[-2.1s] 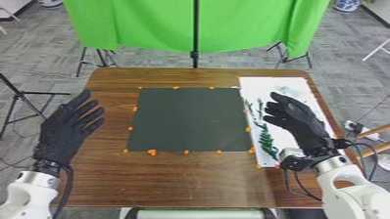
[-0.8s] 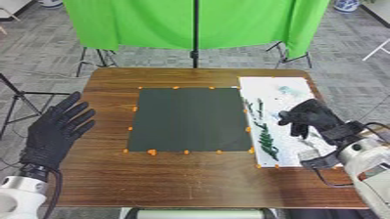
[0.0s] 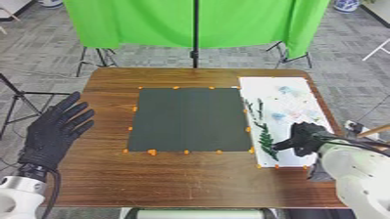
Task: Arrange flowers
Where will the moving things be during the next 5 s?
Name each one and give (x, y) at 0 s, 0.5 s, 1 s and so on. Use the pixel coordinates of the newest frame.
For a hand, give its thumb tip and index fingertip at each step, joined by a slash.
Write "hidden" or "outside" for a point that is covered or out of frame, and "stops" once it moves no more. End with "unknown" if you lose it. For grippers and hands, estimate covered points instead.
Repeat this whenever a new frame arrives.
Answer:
green fern sprig: (267, 142) (267, 142) (267, 142) (267, 142) (269, 143) (280, 135) (239, 110) (182, 115) (165, 129) (156, 134) (153, 134)
left hand: (51, 108)/(79, 94) (52, 108)/(80, 92) (53, 108)/(81, 94) (54, 109)/(81, 94) (54, 109)/(81, 95) (50, 108)/(78, 94) (40, 107)/(68, 93) (39, 109)/(67, 95) (50, 112)/(77, 98) (56, 112)/(82, 98) (60, 109)/(86, 96)
right hand: (273, 147)/(292, 129) (268, 149)/(285, 131) (265, 153)/(279, 134) (266, 156)/(273, 139) (269, 155)/(271, 146) (277, 144)/(280, 137) (235, 117)/(239, 110) (179, 122)/(181, 113) (163, 141)/(163, 131) (156, 147)/(157, 135) (156, 147)/(159, 132)

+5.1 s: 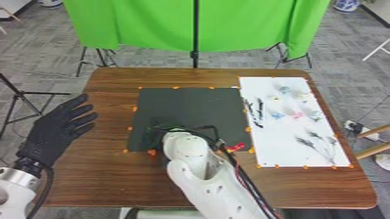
olive branching sprig with buds: (319, 146) (319, 146) (319, 146) (319, 146) (319, 146) (318, 142) (312, 123) (296, 109) (239, 111) (193, 114) (190, 120)
left hand: (60, 108)/(87, 96) (49, 114)/(75, 100) (40, 118)/(66, 103) (41, 118)/(68, 103) (43, 118)/(70, 103) (43, 119)/(69, 104) (42, 119)/(68, 105) (43, 120)/(69, 105) (49, 121)/(75, 106) (54, 121)/(80, 107) (57, 121)/(83, 107)
right hand: (155, 147)/(160, 131) (236, 122)/(249, 108) (305, 109)/(326, 96) (327, 139)/(349, 123) (322, 147)/(343, 131) (317, 146)/(334, 131) (313, 127)/(326, 116) (299, 111)/(307, 104) (242, 111)/(247, 103) (195, 113)/(197, 104) (191, 122)/(191, 112)

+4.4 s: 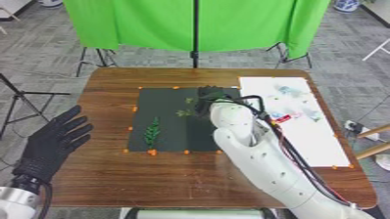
olive branching sprig with buds: (194, 113) (191, 119) (187, 126) (184, 132) stops
left hand: (54, 121)/(80, 107) (56, 121)/(82, 107) (59, 120)/(85, 107) (62, 120)/(87, 108) (63, 120)/(88, 108) (61, 121)/(86, 109) (57, 122)/(83, 109) stops
right hand: (196, 111)/(199, 102) (192, 120)/(192, 111) (187, 129)/(186, 119) (183, 137)/(180, 127) (181, 138)/(180, 124) (200, 126)/(206, 110) (235, 105)/(249, 90) (249, 103)/(268, 86) (248, 107)/(266, 91) (246, 110)/(262, 94) (249, 113)/(260, 100)

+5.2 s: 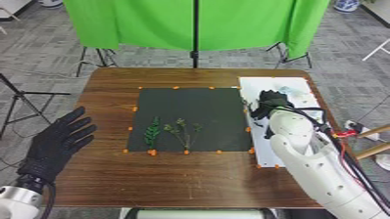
dark green forked sprig: (254, 113) (251, 113) (250, 114) (245, 112) (229, 116) (214, 130) (216, 132) stops
right hand: (251, 115)/(259, 103) (250, 117)/(258, 106) (249, 119)/(254, 110) (241, 118)/(246, 109) (224, 122)/(231, 113) (216, 137)/(222, 126) (218, 140)/(222, 128) stops

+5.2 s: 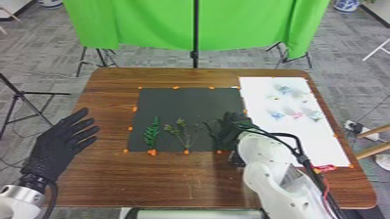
light blue flower: (278, 116) (278, 116) (278, 116) (278, 116) (278, 116) (278, 116) (278, 116) (278, 116) (270, 111) (257, 103) (193, 93)
left hand: (62, 123)/(88, 109) (62, 123)/(88, 109) (62, 123)/(87, 109) (61, 123)/(87, 110) (61, 123)/(86, 110) (60, 124)/(86, 111) (60, 124)/(85, 111) (60, 124)/(85, 111) (56, 119)/(82, 106) (49, 112)/(76, 98) (45, 111)/(71, 97)
right hand: (217, 141)/(221, 129) (216, 141)/(221, 128) (212, 139)/(216, 123) (218, 134)/(221, 117) (232, 131)/(232, 114) (258, 131)/(253, 116) (284, 130)/(274, 117) (282, 132)/(274, 119) (273, 129)/(266, 115) (259, 123)/(254, 108) (200, 107)/(193, 100)

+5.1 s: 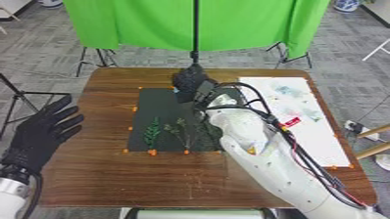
light blue flower: (178, 91) hidden hidden hidden hidden hidden (144, 130) stops
left hand: (44, 111)/(71, 97) (46, 115)/(72, 101) (54, 111)/(81, 99) (57, 109)/(83, 97) (59, 109)/(85, 96) (55, 110)/(82, 97) (49, 113)/(76, 99) (46, 119)/(72, 105) (48, 120)/(74, 106) stops
right hand: (185, 103)/(179, 98) (148, 127)/(138, 115) (141, 131)/(130, 119) (144, 133)/(133, 122) (145, 133)/(134, 122) (147, 121)/(137, 109) (148, 102)/(141, 88) (266, 97)/(258, 82) (303, 127)/(295, 114) (301, 134)/(293, 121) (298, 136)/(292, 122)

